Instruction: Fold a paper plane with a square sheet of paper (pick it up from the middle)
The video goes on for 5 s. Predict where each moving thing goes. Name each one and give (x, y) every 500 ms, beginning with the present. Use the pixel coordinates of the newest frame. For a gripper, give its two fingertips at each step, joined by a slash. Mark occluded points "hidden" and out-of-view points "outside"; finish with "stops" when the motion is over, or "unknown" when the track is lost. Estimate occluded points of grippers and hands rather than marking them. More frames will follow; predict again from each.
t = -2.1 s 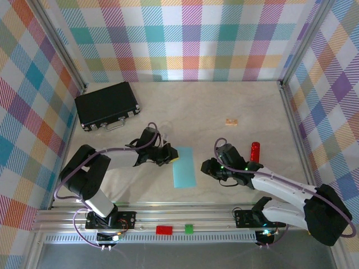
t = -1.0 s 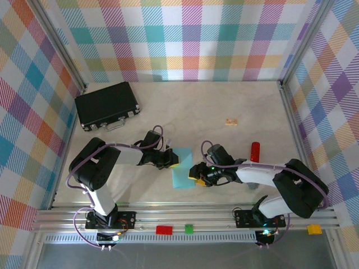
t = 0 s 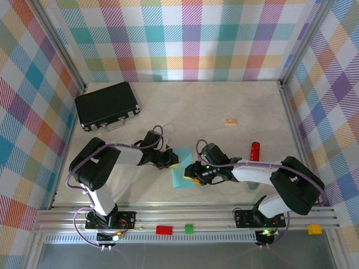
robot's left gripper: (178, 163)/(179, 162) (178, 163)/(179, 162) (178, 161)/(180, 160) (172, 147)/(178, 145) (166, 153)/(172, 153) (177, 169)/(183, 173) (177, 175)/(186, 186) (183, 173)/(192, 187) (184, 171)/(190, 181) (184, 173)/(188, 178) (185, 175)/(185, 175)
robot's right gripper: (184, 176)/(189, 180) (182, 172)/(189, 176) (185, 169)/(186, 171) (184, 165)/(185, 166) (182, 161)/(184, 162) (184, 161)/(185, 162) stops

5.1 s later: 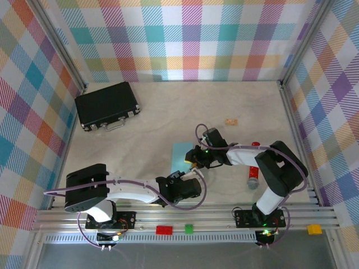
robot's left gripper: (185, 175)/(185, 175) (186, 170)/(186, 170) (192, 168)/(192, 168) (189, 170)/(189, 170) (188, 169)/(189, 170) (187, 170)/(189, 171) (186, 171)/(186, 171) (182, 171)/(183, 171) stops
robot's right gripper: (184, 161)/(188, 163) (203, 158)/(211, 163) (207, 167)/(211, 169) (197, 173)/(197, 173) (192, 177)/(192, 177) (193, 176)/(193, 176) (193, 176)/(193, 176) (193, 176)/(193, 176) (193, 176)/(193, 176) (193, 176)/(193, 176) (191, 175)/(192, 175)

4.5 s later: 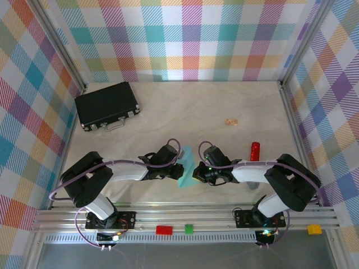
robot's right gripper: (193, 176)/(193, 176) (191, 175)/(192, 176) (191, 179)/(191, 179) (191, 179)/(191, 179) (190, 179)/(190, 179) (190, 179)/(190, 179) (190, 179)/(190, 179) (190, 179)/(190, 179) (190, 178)/(191, 179) (191, 172)/(192, 173) (190, 169)/(190, 169)

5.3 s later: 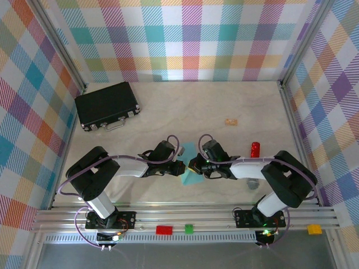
robot's left gripper: (184, 169)/(184, 169) (184, 169)/(184, 169) (184, 169)/(184, 169) (184, 168)/(184, 169) (184, 168)/(184, 169) (184, 169)/(185, 169) (184, 169)/(185, 169) (184, 168)/(185, 168) (174, 163)/(181, 165) (185, 168)/(185, 168) (189, 176)/(189, 176)
robot's right gripper: (188, 167)/(188, 167) (189, 169)/(189, 169) (189, 160)/(189, 160) (194, 162)/(194, 162) (190, 158)/(190, 158) (196, 162)/(196, 162) (193, 160)/(193, 160) (191, 168)/(191, 168) stops

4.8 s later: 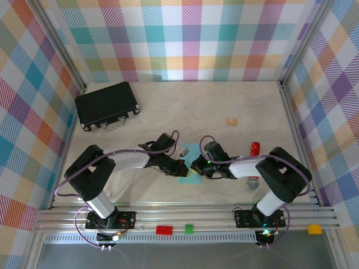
robot's left gripper: (188, 175)/(188, 175) (188, 179)/(188, 179) (186, 179)/(186, 179) (184, 179)/(184, 179) (180, 182)/(180, 182) (185, 176)/(185, 176) (186, 177)/(186, 177) stops
robot's right gripper: (191, 168)/(192, 168) (191, 168)/(192, 168) (191, 168)/(192, 168) (191, 168)/(192, 168) (191, 168)/(191, 168) (191, 168)/(191, 168) (191, 168)/(191, 168) (186, 166)/(187, 166) (192, 167)/(192, 167) (199, 157)/(200, 158) (190, 167)/(190, 167)

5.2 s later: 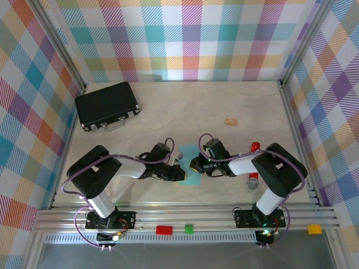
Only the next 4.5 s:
robot's left gripper: (186, 178)/(186, 178) (188, 176)/(188, 176) (179, 182)/(180, 182) (186, 174)/(187, 174) (181, 183)/(181, 183) (179, 182)/(179, 182) (187, 177)/(187, 177) (187, 178)/(187, 178) (187, 178)/(187, 178) (184, 177)/(184, 177)
robot's right gripper: (190, 166)/(190, 166) (192, 166)/(192, 166) (192, 166)/(192, 166) (192, 166)/(192, 166) (192, 166)/(192, 167) (192, 166)/(192, 166) (191, 166)/(192, 166) (190, 169)/(190, 169) (200, 158)/(200, 158) (202, 154)/(204, 156)

